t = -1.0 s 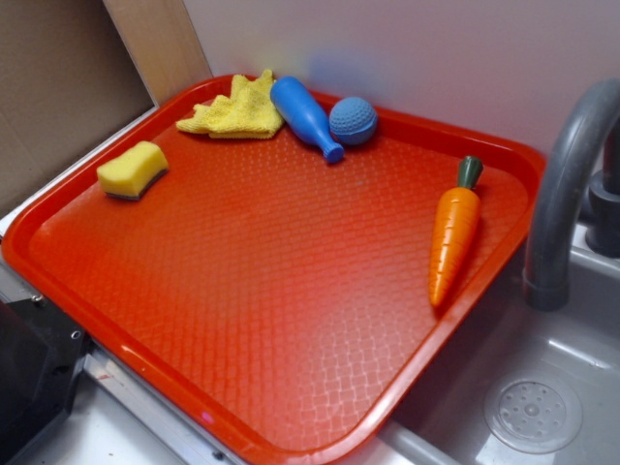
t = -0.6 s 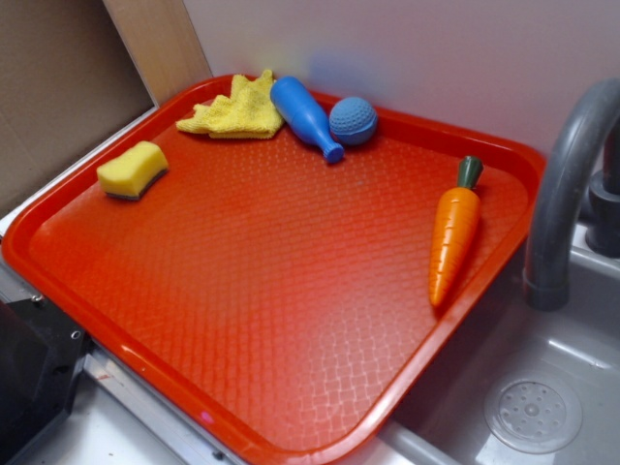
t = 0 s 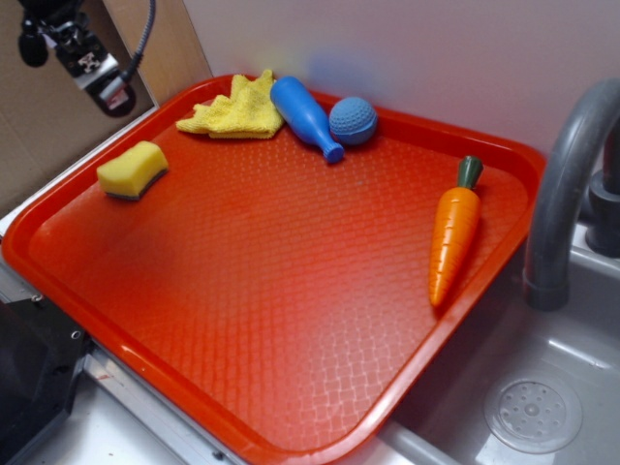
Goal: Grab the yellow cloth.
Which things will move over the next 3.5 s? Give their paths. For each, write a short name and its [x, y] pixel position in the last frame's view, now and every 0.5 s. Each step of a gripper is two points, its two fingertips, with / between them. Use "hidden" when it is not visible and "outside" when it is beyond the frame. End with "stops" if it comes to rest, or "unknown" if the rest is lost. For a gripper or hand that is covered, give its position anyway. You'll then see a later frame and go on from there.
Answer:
yellow cloth: [239, 111] [239, 111] [239, 111] [239, 111] [235, 110] [196, 110] [157, 109] [125, 108]
blue plastic bottle: [303, 115] [303, 115] [303, 115] [303, 115] [302, 117] [270, 139] [239, 161] [213, 178]
yellow sponge: [133, 171] [133, 171] [133, 171] [133, 171] [133, 171] [119, 179] [106, 188] [95, 195]
black robot gripper: [123, 109]/[113, 104] [124, 105]/[114, 100] [140, 108]/[130, 104] [233, 162]/[218, 152] [279, 142]/[257, 124] [236, 115]/[217, 102] [194, 88]/[176, 80] [160, 67]/[144, 62]

